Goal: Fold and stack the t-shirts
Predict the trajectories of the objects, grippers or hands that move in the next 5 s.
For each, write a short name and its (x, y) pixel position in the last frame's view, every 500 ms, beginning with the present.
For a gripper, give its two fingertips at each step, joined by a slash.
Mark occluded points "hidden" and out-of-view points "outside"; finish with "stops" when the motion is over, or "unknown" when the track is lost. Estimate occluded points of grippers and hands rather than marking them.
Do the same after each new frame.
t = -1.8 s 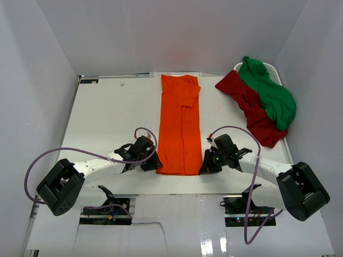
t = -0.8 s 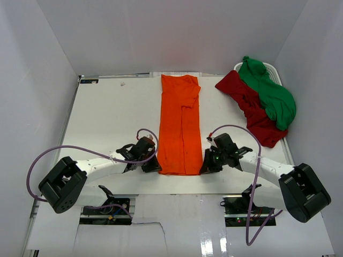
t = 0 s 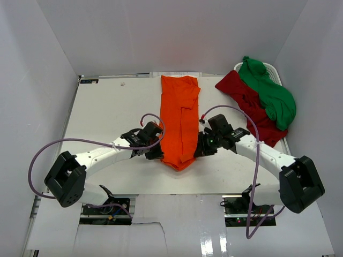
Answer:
orange t-shirt: (180, 122) (179, 115) (178, 111) (178, 109) stops
robot's left gripper: (162, 157)/(163, 157) (161, 137)/(162, 137) (158, 120)/(159, 120) (165, 108)/(166, 108) (160, 109)/(161, 109) (160, 107)/(161, 106) (160, 107)/(161, 106) (153, 101)/(167, 95) (153, 109)/(165, 104) (166, 120)/(175, 116) (163, 124)/(173, 120)
robot's right gripper: (194, 156)/(195, 156) (191, 138)/(192, 138) (193, 123)/(193, 123) (193, 113)/(193, 113) (194, 110)/(194, 110) (195, 110)/(195, 110) (196, 110)/(196, 110) (195, 107)/(200, 108) (187, 106)/(189, 106) (182, 105)/(183, 105) (186, 102)/(189, 102)

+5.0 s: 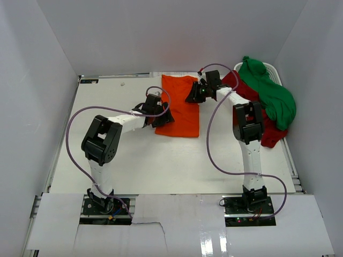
orange t-shirt: (178, 107) (178, 107) (178, 107) (178, 107) (178, 107) (178, 107) (180, 107) (176, 125) (177, 149) (178, 150) (177, 143)
robot's left gripper: (163, 124)/(174, 121) (156, 116)/(170, 111) (148, 135)/(162, 129) (152, 132)/(164, 126) (152, 132)/(162, 127) (153, 134)/(160, 131) (160, 130)/(160, 130) (157, 148)/(157, 148) (153, 177)/(153, 177) (153, 175)/(153, 175) (154, 153)/(154, 153)
robot's right gripper: (185, 101)/(188, 101) (195, 120)/(201, 121) (196, 139)/(202, 141) (193, 133)/(197, 134) (196, 134)/(196, 134) (196, 134)/(196, 134) (197, 134)/(197, 134) (195, 149)/(195, 149) (196, 185)/(196, 185) (197, 184)/(197, 184) (194, 166)/(194, 166)

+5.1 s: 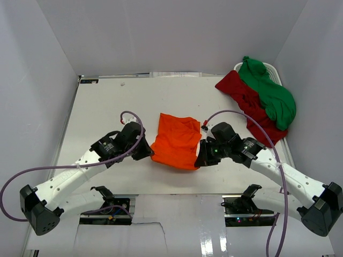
orange t-shirt: (177, 142) (176, 137) (177, 135) (177, 131) (173, 126) (173, 125) (173, 125) (173, 125) (174, 125) stops
robot's left gripper: (153, 152)/(153, 152) (151, 135)/(151, 135) (157, 123)/(157, 123) (159, 115)/(159, 115) (153, 110)/(164, 105) (155, 86)/(169, 79) (150, 111)/(150, 111) (163, 124)/(163, 124) (169, 129)/(169, 129) (170, 134)/(170, 134) (172, 134)/(172, 134)
robot's right gripper: (195, 165)/(195, 165) (198, 148)/(198, 148) (200, 139)/(200, 139) (201, 130)/(201, 130) (200, 119)/(205, 119) (198, 108)/(203, 109) (178, 117)/(178, 117) (164, 125)/(164, 125) (165, 126)/(165, 126) (167, 124)/(167, 124) (167, 123)/(167, 123)

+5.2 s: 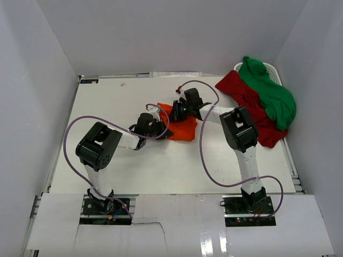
orange t-shirt: (176, 122) (176, 122) (174, 124) (174, 123) (174, 122) (172, 120) (130, 101) (118, 100) (106, 100) stops
robot's left gripper: (172, 134)/(172, 134) (173, 134)/(173, 134) (166, 119)/(175, 118) (165, 123)/(166, 123) (172, 126)/(179, 126) (170, 123)/(177, 123) (127, 105)/(133, 101) (103, 76)/(117, 68) (126, 108)/(139, 101) (128, 117)/(139, 109) (122, 114)/(132, 105)
robot's right gripper: (168, 120)/(168, 120) (177, 87)/(179, 87) (181, 80)/(186, 78) (190, 108)/(194, 108) (194, 111)/(199, 110) (196, 110)/(202, 108) (192, 108)/(197, 107) (192, 115)/(197, 114) stops

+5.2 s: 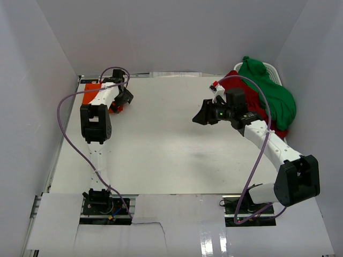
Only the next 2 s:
orange t-shirt: (103, 98) (97, 92) (94, 87) (94, 84) (94, 84)
robot's left gripper: (117, 112)/(128, 103) (110, 108)/(121, 99) (101, 103)/(111, 93) (107, 96)/(116, 86) (123, 111)/(137, 100)
robot's right gripper: (193, 119)/(198, 118) (192, 122)/(197, 121) (192, 125)/(198, 124) (192, 131)/(197, 130) (189, 132)/(195, 129)

